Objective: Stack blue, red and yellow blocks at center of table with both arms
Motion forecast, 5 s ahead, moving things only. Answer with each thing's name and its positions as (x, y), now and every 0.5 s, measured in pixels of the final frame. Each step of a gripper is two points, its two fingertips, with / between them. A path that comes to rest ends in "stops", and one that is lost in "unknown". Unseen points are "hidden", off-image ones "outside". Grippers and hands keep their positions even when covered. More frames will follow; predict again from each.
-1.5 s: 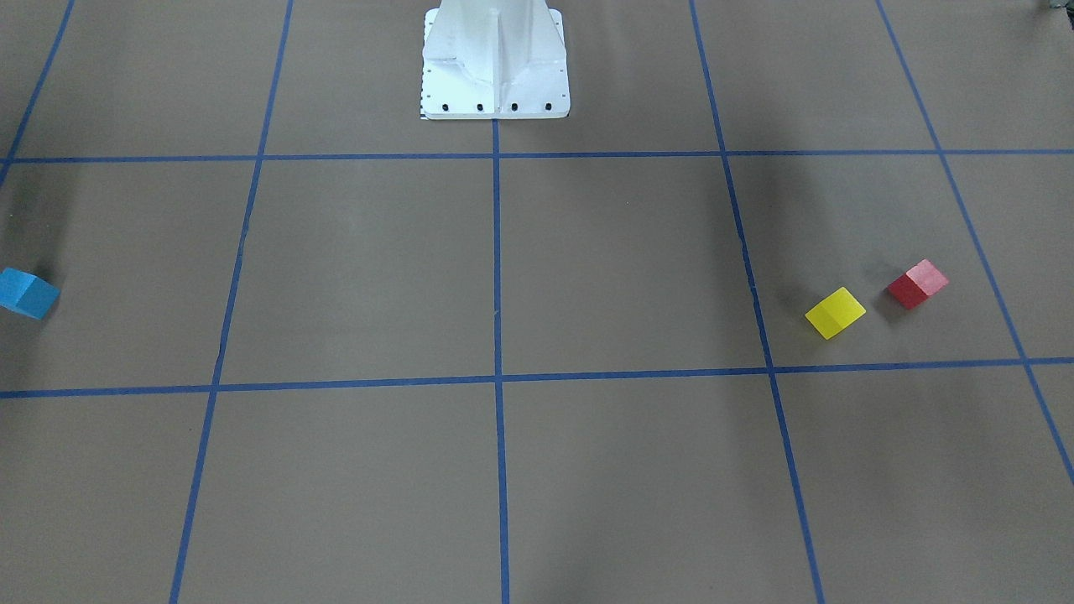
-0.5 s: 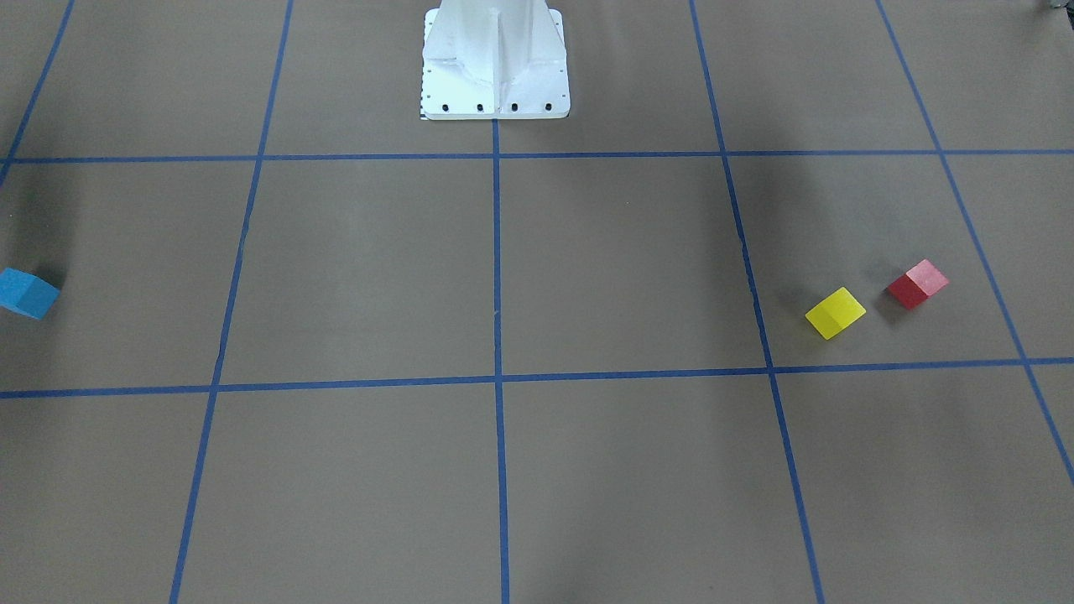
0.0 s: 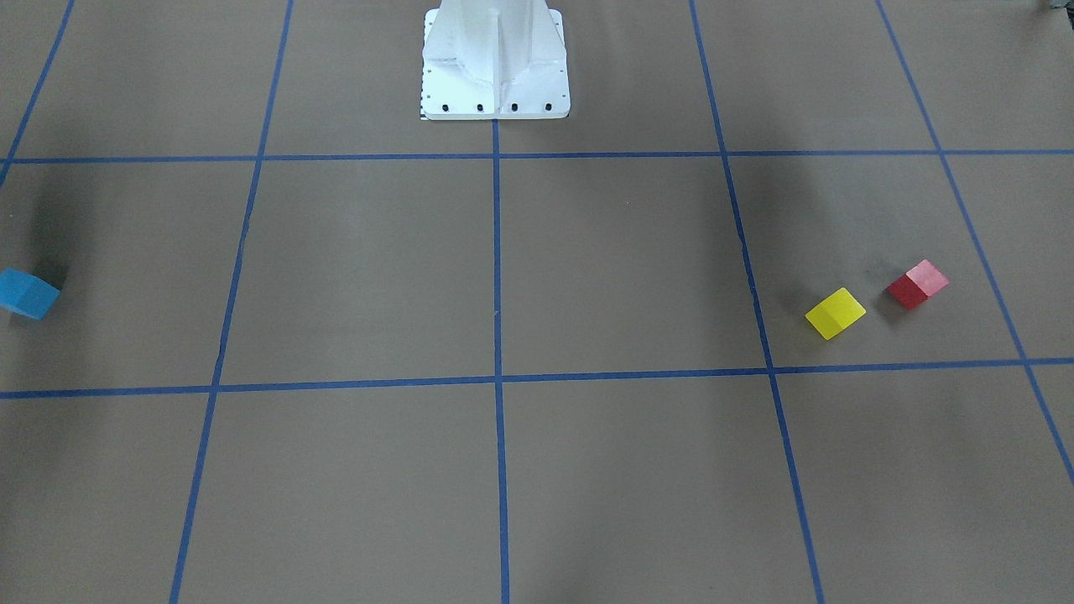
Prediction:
blue block: (27, 294) (27, 294) (27, 294) (27, 294) (27, 294) (27, 294) (26, 295) (25, 299) (39, 309) (195, 314) (354, 309)
robot's right gripper: outside (14, 301)/outside (42, 288)/outside (38, 275)/outside (49, 275)/outside (47, 271)/outside (43, 275)/outside (28, 281)/outside (51, 291)/(11, 315) (265, 300)/(223, 310) (444, 310)/(406, 313)

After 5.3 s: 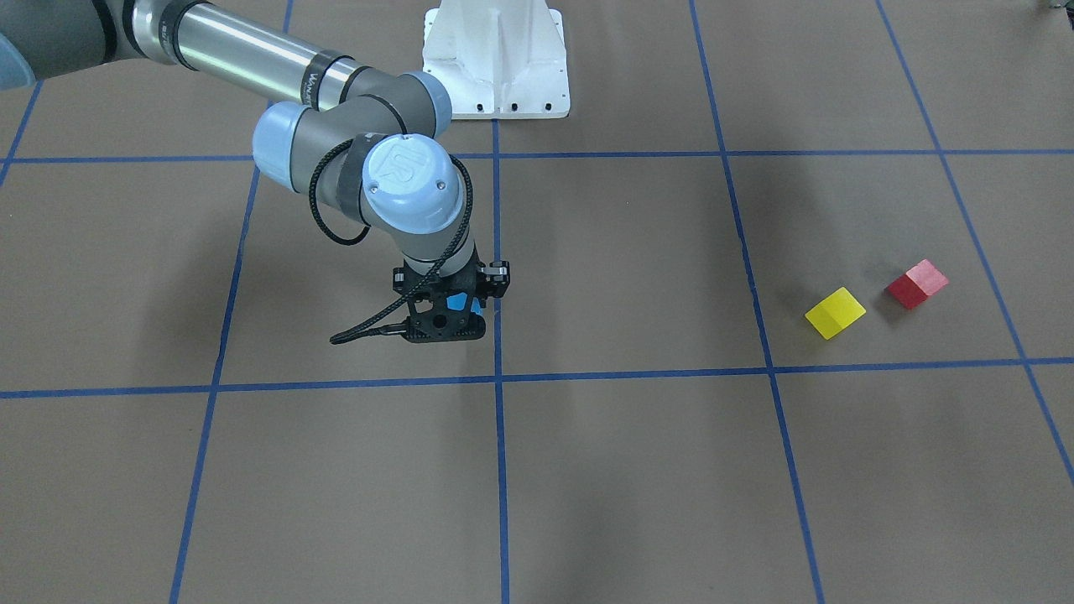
blue block: (465, 305) (476, 303) (488, 301) stops
robot's left gripper: outside outside outside outside outside outside outside/(1019, 249) (990, 250)/(940, 264) (965, 271)/(918, 288) (953, 277)/(907, 295) (941, 276)/(896, 293)
robot's right gripper: (480, 300)/(443, 303) (496, 294)/(461, 298) (502, 292)/(468, 297) (506, 292)/(472, 298) (515, 290)/(468, 297) (523, 289)/(463, 297) (460, 308)/(391, 313) (309, 341)/(235, 355) (252, 354)/(176, 372) stops

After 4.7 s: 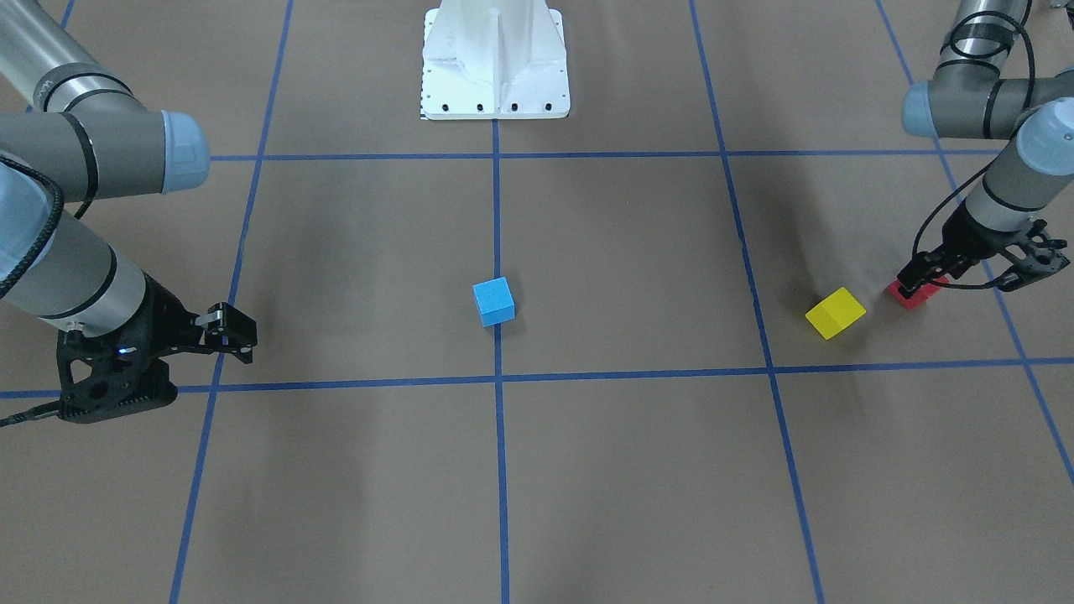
red block: (916, 284) (918, 281) (910, 278) (796, 266) (682, 254) (587, 264) (503, 286) (497, 286) stops
robot's left gripper: (949, 277)/(903, 294) (931, 279)/(896, 292) (927, 274)/(899, 284) (926, 253)/(887, 262) (725, 246)/(686, 254) (577, 265)/(539, 273) (519, 287)/(484, 296) (510, 286)/(476, 294) (509, 283)/(475, 291) (511, 277)/(467, 287) (519, 274)/(460, 288)

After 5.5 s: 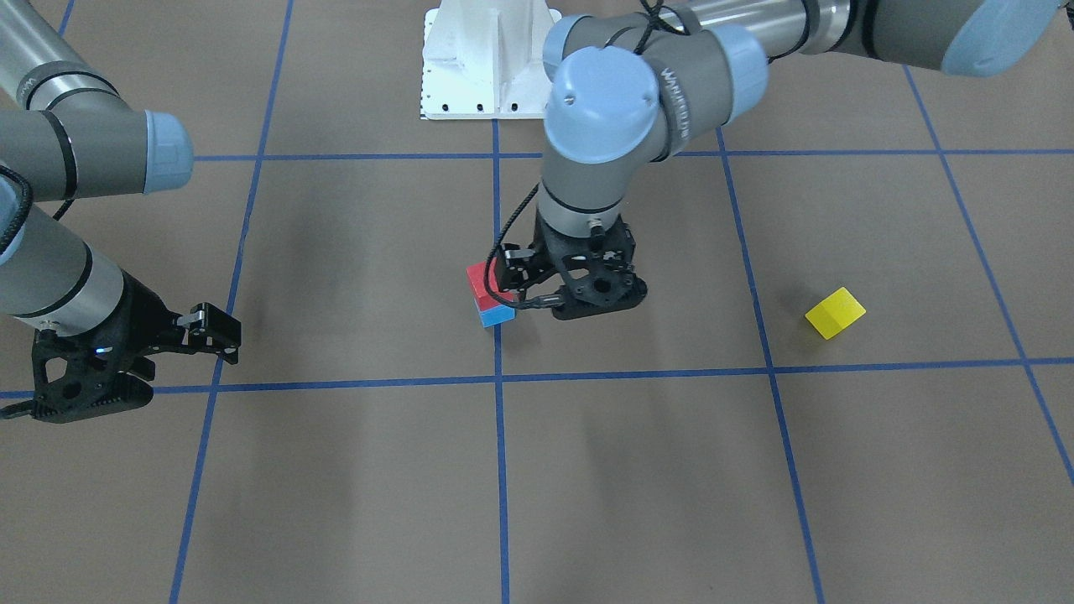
robot's left gripper: (590, 285)/(522, 297) (821, 285)/(749, 290) (891, 293)/(829, 303) (884, 312)/(831, 331) (880, 308)/(828, 327) (860, 301)/(810, 321) (850, 297)/(800, 317) (853, 297)/(803, 317) (855, 296)/(809, 316) (856, 300)/(816, 317) (859, 306)/(829, 318)

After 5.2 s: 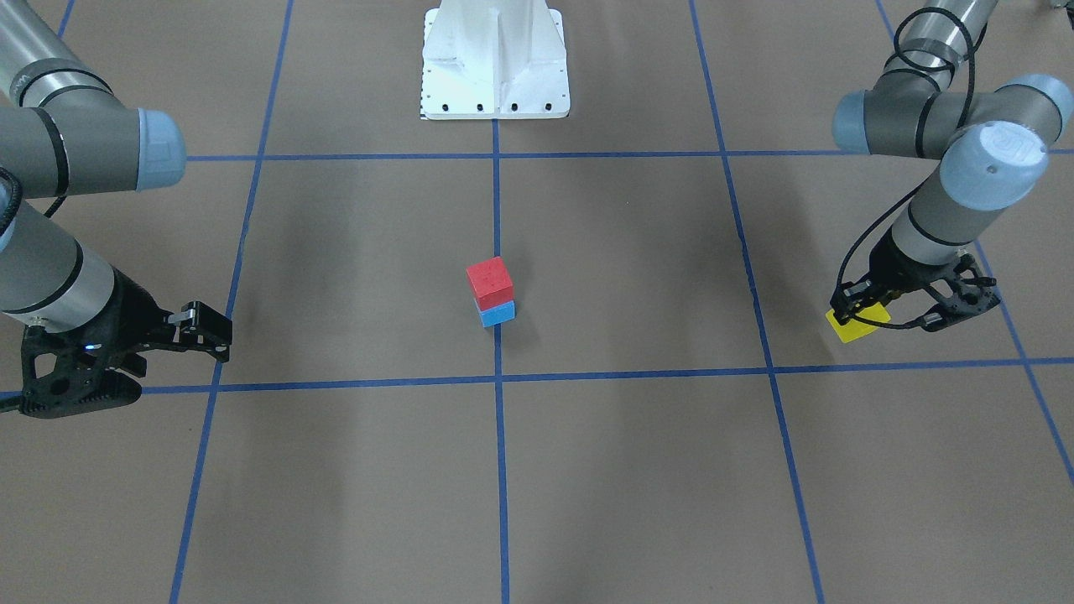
yellow block: (857, 317) (783, 280) (693, 255) (575, 251) (504, 254) (492, 266) stops
robot's left gripper: (871, 308)/(840, 319) (855, 279)/(815, 290) (673, 231)/(631, 244) (550, 219)/(510, 231) (519, 247)/(481, 257) (508, 258)/(471, 270) (505, 263)/(469, 275) (506, 262)/(470, 274) (510, 258)/(466, 273) (513, 242)/(449, 260) (605, 211)/(532, 221)
robot's right gripper: (225, 355)/(148, 370) (223, 354)/(147, 369) (159, 365)/(79, 378) (5, 373)/outside outside outside outside outside outside outside outside

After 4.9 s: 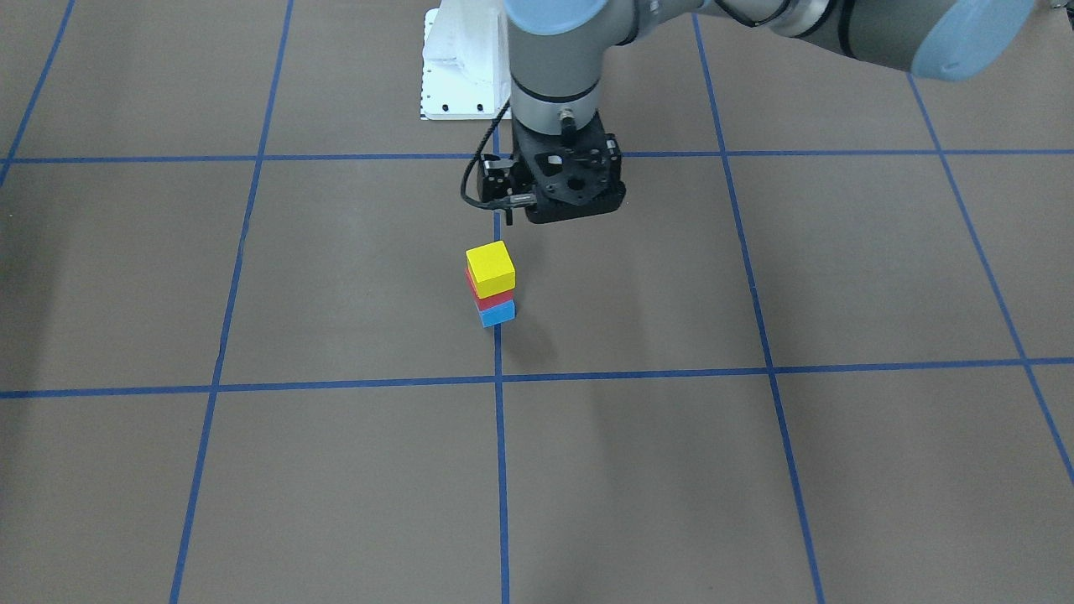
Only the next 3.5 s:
robot's left gripper: (582, 209)/(510, 220) (837, 262)/(757, 256) (1072, 287)/(999, 274) outside outside stops

